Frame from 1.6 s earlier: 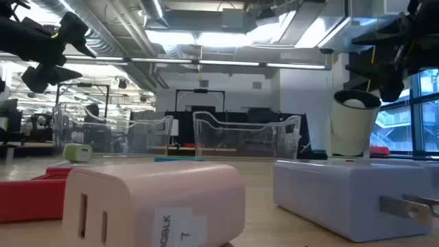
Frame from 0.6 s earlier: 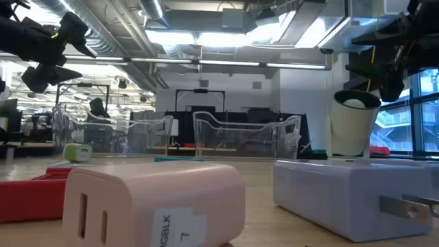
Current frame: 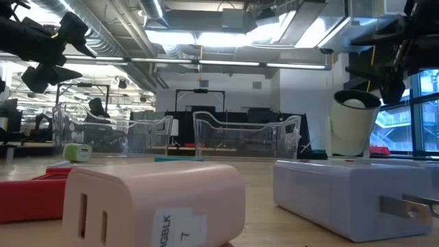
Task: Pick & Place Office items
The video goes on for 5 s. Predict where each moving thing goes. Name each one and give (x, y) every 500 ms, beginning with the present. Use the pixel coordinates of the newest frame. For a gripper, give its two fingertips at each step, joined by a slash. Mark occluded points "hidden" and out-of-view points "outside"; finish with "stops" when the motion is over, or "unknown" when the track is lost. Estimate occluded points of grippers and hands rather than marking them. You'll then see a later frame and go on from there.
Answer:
flat teal block: (178, 161) (178, 161) (178, 161) (178, 161) (178, 161) (178, 161) (178, 161) (178, 161) (178, 161) (180, 161) (233, 88)
robot's left gripper: (83, 74)/(96, 57) (83, 74)/(96, 57) (82, 74)/(95, 57) (104, 52)/(108, 29) outside (162, 20)/(169, 6) (178, 80)/(165, 75) (193, 136)/(177, 140) (185, 171)/(170, 179) (190, 169)/(183, 172) (237, 90)/(239, 89)
robot's right gripper: (350, 44)/(345, 69) (349, 45)/(345, 70) (349, 44)/(345, 70) (347, 48)/(346, 72) (346, 54)/(348, 76) (346, 55)/(349, 77) (346, 58)/(349, 79) (346, 62)/(349, 82) stops

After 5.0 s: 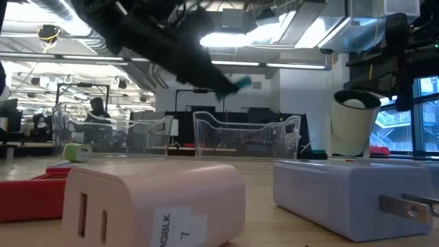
flat teal block: (233, 88) hidden hidden hidden hidden (151, 97) (114, 125) (97, 137) (100, 152) stops
robot's left gripper: (237, 90)/(239, 89) (234, 23)/(241, 16) outside outside (204, 48)/(211, 42) (147, 102)/(157, 100) (111, 132)/(124, 130) (95, 143)/(109, 142) (95, 142)/(114, 141) (154, 96)/(166, 90) (165, 29)/(156, 1)

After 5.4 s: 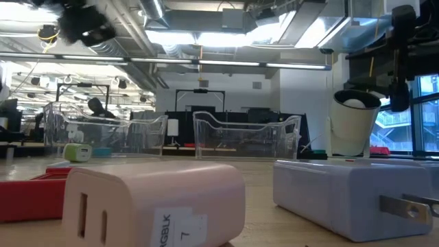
green and white charger block: hidden hidden hidden hidden hidden hidden hidden hidden hidden (250, 62) (248, 87)
robot's left gripper: (68, 43)/(32, 10) outside outside outside outside outside (173, 52)/(174, 52) outside outside (242, 50)/(249, 43) (253, 100)/(261, 96)
robot's right gripper: (345, 58)/(347, 81) (346, 58)/(347, 81) (345, 58)/(347, 81) (346, 60)/(348, 82) (346, 60)/(348, 82) (346, 60)/(348, 82) (346, 53)/(347, 76) (347, 47)/(346, 70) (346, 50)/(347, 71) (345, 56)/(349, 74) (344, 62)/(349, 79)

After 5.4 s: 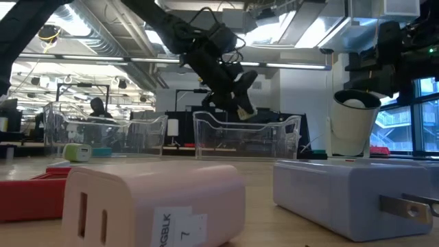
green and white charger block: (246, 112) (244, 121) (237, 127) (233, 138) (229, 149) stops
rounded green USB charger: (78, 152) (78, 152) (78, 152) (78, 152) (78, 152) (78, 152) (78, 152) (78, 152) (78, 152) (81, 153) (185, 107)
robot's left gripper: (244, 116)/(252, 113) (241, 125)/(249, 123) (235, 130)/(242, 130) (234, 130)/(244, 129) (221, 85)/(225, 81) (154, 77)/(145, 70) (100, 134)/(82, 132) (93, 147)/(72, 147) (90, 160)/(65, 162) (89, 160)/(75, 161) (202, 106)/(193, 110)

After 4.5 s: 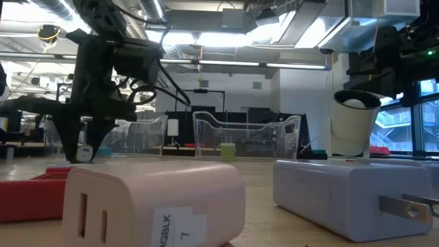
rounded green USB charger: (81, 153) (185, 107) hidden hidden hidden (225, 7) (218, 67) (220, 108) (222, 128) (220, 132) (217, 145)
robot's left gripper: (89, 160)/(75, 161) (202, 106)/(193, 110) (255, 0)/outside outside outside (256, 10)/(261, 0) (222, 77)/(229, 73) (225, 115)/(233, 113) (225, 128)/(232, 126) (225, 128)/(232, 127) (225, 124)/(235, 123)

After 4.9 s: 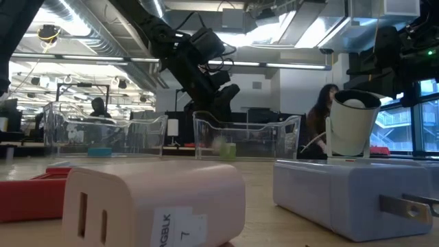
rounded green USB charger: (218, 144) (214, 148) (210, 151) stops
robot's left gripper: (225, 127)/(234, 126) (236, 87)/(246, 79) (186, 63)/(192, 40) outside outside outside outside outside outside (148, 40)/(149, 23) outside

